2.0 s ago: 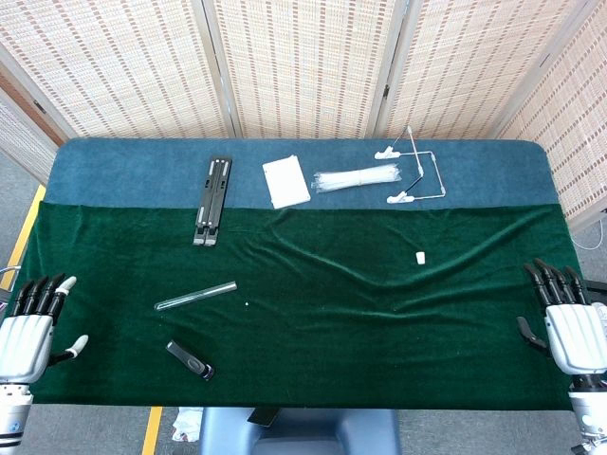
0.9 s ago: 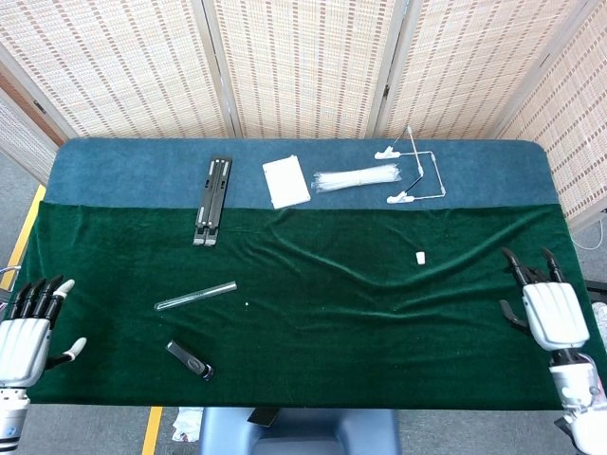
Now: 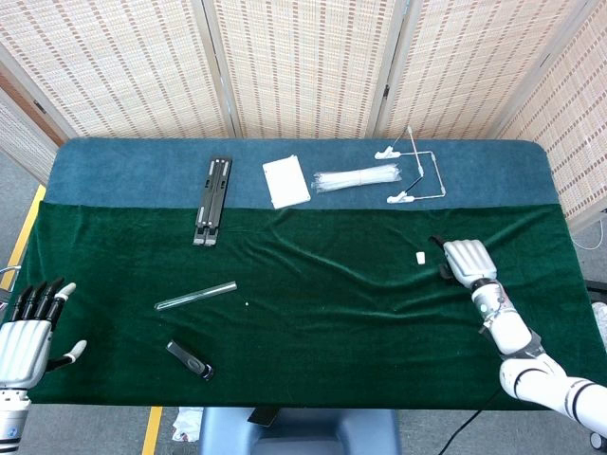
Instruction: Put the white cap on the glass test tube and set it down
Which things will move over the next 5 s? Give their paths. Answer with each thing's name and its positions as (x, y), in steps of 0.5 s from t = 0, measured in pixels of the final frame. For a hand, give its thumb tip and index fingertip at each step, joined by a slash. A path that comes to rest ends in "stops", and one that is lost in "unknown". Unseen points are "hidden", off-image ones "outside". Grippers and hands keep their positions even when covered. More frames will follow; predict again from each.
right hand: (441, 266)/(432, 238) (432, 269)/(425, 245) (432, 275)/(422, 252) (436, 282)/(423, 261) (438, 281)/(427, 258) (432, 286)/(429, 246) (437, 282)/(429, 247) (432, 274)/(426, 250) (425, 273)/(419, 255) stops

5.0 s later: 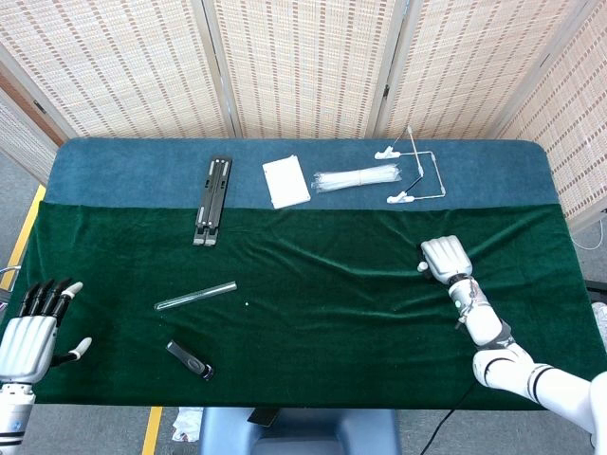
white cap: (422, 266) (436, 260) (458, 264) (461, 265) (462, 268) (464, 269) (463, 270) (460, 270) (448, 267) (405, 275) (348, 291)
glass test tube: (195, 296) (195, 296) (195, 296) (195, 296) (196, 297) (198, 299) (197, 299) (198, 298) (204, 293) (229, 298) (258, 305)
left hand: (89, 339)/(81, 283) (125, 307)/(126, 265) (173, 293)/(176, 269) (201, 305)/(205, 282) (203, 307)/(206, 287) (204, 309)/(206, 292) (203, 305)/(204, 292) (204, 303)/(205, 291) (211, 299)/(212, 286) (238, 304)/(239, 289) (265, 310)/(267, 295)
right hand: (425, 271)/(421, 259) (439, 266)/(435, 253) (461, 270)/(459, 256) (465, 272)/(462, 258) (466, 274)/(463, 261) (467, 275)/(465, 262) (466, 276)/(464, 263) (464, 275)/(461, 262) (452, 273)/(450, 259) (410, 281)/(405, 266) (354, 296)/(347, 282)

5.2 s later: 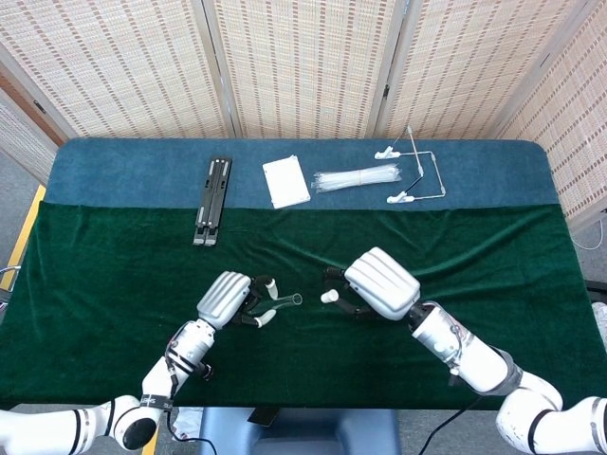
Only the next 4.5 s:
white cap: (330, 297) (311, 301) (306, 302) (304, 303) (302, 305) (299, 304) (281, 294) (265, 287) stops
glass test tube: (267, 307) (271, 310) (273, 312) (273, 313) (271, 314) (267, 312) (244, 297) (224, 287) stops
left hand: (273, 312)/(275, 297) (277, 315)/(279, 300) (281, 318)/(282, 302) (282, 319)/(284, 304) (282, 319)/(283, 304) (278, 316)/(279, 302) (251, 303)/(252, 289) (229, 293)/(230, 280) (229, 292)/(236, 266) (175, 280)/(181, 247)
right hand: (337, 301)/(328, 287) (319, 306)/(309, 291) (314, 308)/(304, 292) (311, 309)/(301, 293) (309, 310)/(299, 295) (310, 309)/(288, 279) (340, 292)/(312, 245) (393, 278)/(374, 225) (428, 277)/(419, 225) (487, 287)/(489, 234)

